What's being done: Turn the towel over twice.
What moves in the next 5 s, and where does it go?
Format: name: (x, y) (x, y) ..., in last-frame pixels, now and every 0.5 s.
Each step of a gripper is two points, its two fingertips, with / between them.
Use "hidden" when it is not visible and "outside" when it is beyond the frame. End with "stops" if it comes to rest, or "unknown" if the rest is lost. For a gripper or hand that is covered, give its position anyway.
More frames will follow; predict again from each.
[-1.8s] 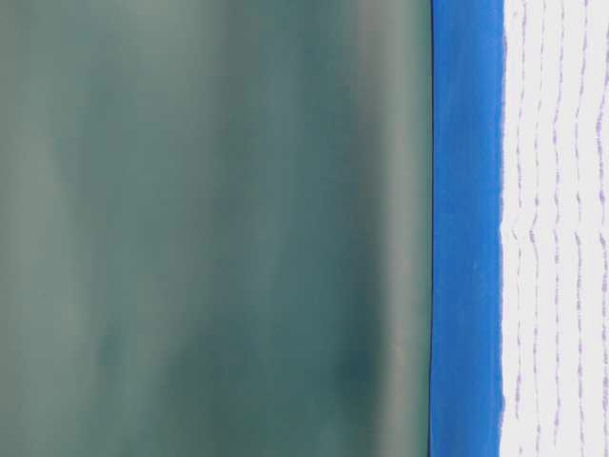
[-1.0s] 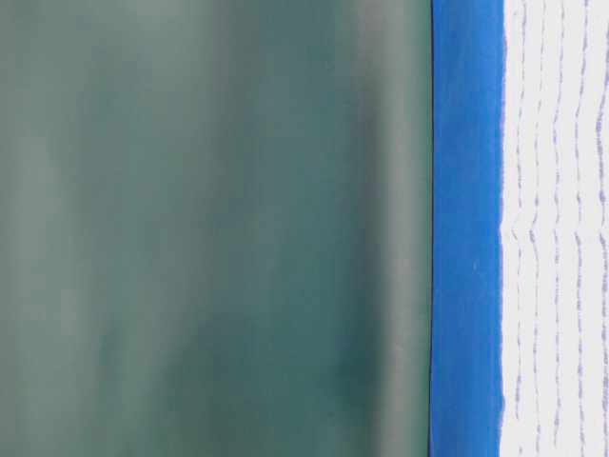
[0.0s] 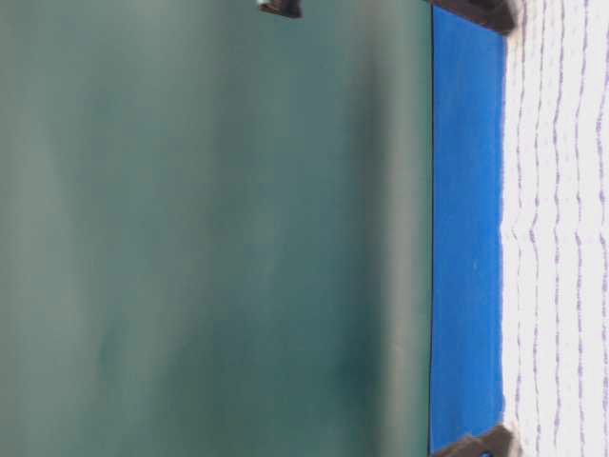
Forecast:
blue-striped white towel: (557, 230) (554, 232) (532, 233) (463, 232) (399, 229) (379, 228) (360, 227) (433, 223) (532, 228) (554, 230) (554, 230)
left gripper: (511, 430)/(479, 439) (511, 429)/(497, 429) (462, 416)/(458, 412) (331, 391)/(326, 388) (244, 393)/(239, 390) (247, 422)/(242, 420) (250, 451)/(245, 449) outside outside outside outside
right gripper: (509, 30)/(513, 24) (507, 35)/(510, 30) (461, 42)/(465, 37) (337, 53)/(340, 48) (240, 52)/(243, 48) (223, 26)/(226, 24) (206, 0)/(209, 0) outside outside outside outside

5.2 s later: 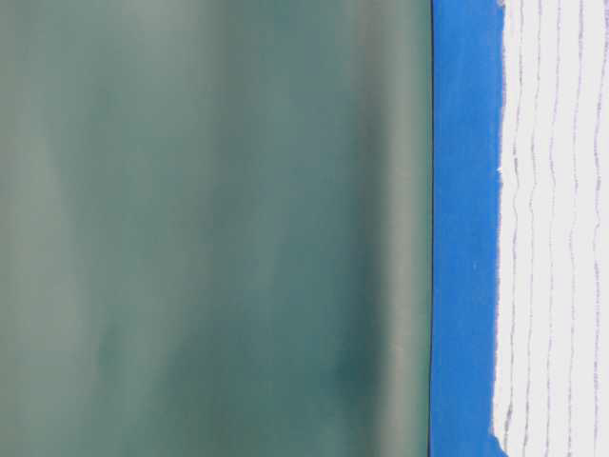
blue-striped white towel: (554, 230) (554, 230) (554, 230) (554, 230) (554, 230) (553, 231) (540, 234) (483, 238) (375, 240) (331, 247) (385, 236)
left gripper: outside outside outside outside (522, 419)/(494, 424) (519, 416)/(505, 415) (487, 417)/(483, 412) (374, 411)/(370, 407) (243, 404)/(238, 400) (184, 411)/(178, 407) (252, 439)/(247, 437)
right gripper: outside outside outside outside (518, 10)/(503, 10) (513, 13)/(508, 10) (481, 25)/(484, 21) (373, 49)/(376, 44) (247, 59)/(250, 54) (194, 45)/(196, 40) (225, 17)/(229, 15)

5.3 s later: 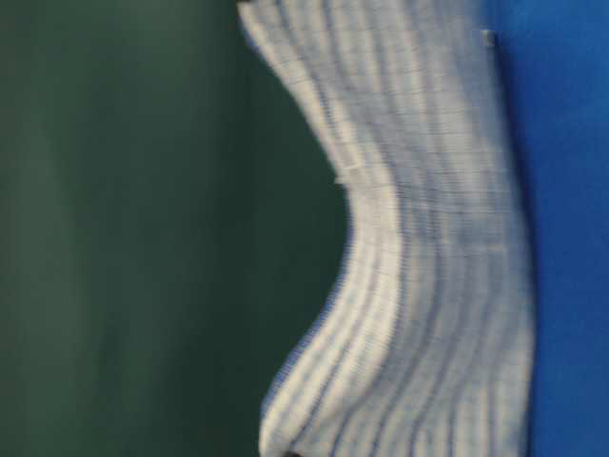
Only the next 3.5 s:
blue-striped white towel: (417, 228) (517, 232) (552, 232) stops

